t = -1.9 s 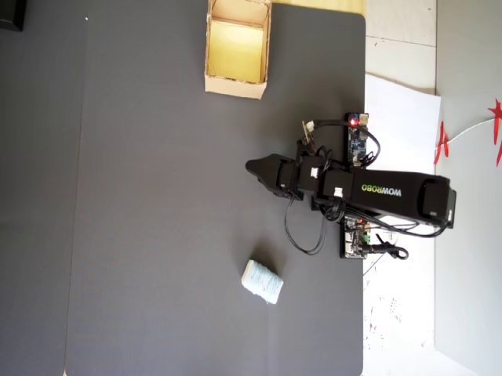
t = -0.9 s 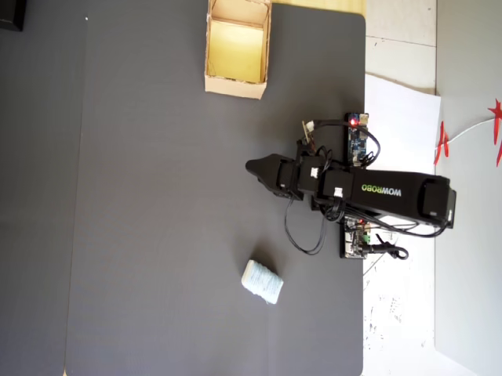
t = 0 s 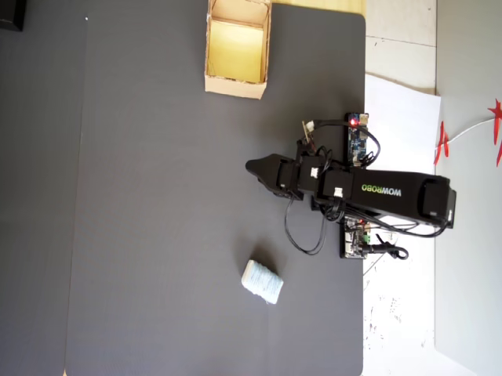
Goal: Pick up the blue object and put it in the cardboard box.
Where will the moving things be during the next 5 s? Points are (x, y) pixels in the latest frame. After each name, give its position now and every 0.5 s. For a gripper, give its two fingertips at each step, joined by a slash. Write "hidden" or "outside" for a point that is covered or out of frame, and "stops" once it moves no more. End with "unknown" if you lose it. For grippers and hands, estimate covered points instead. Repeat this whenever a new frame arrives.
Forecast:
black robot gripper: (246, 165)/(250, 168) (246, 165)/(250, 168) (246, 165)/(250, 169) (246, 172)/(250, 175) (244, 201)/(248, 203) (252, 239)/(256, 238) (263, 266)/(267, 262) (259, 276)/(270, 264) (255, 285)/(273, 267) (255, 296)/(272, 271) (256, 294)/(270, 271)

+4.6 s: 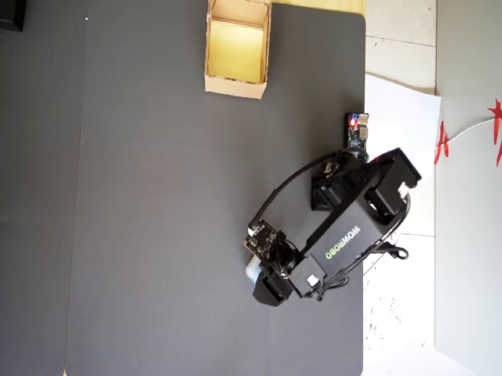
light blue thread spool: (265, 279) (264, 278) (250, 260) (237, 243) (231, 199) (230, 140) (231, 95) (232, 50) (232, 25) stops
black robot gripper: (255, 296)/(271, 272) (256, 293)/(270, 271) (242, 273)/(258, 256) (228, 253)/(246, 241) (220, 203)/(238, 199) (218, 138)/(235, 145) (223, 94)/(236, 111) (228, 49)/(237, 76) (227, 33)/(233, 64) (216, 83)/(224, 105) (216, 161)/(224, 170)

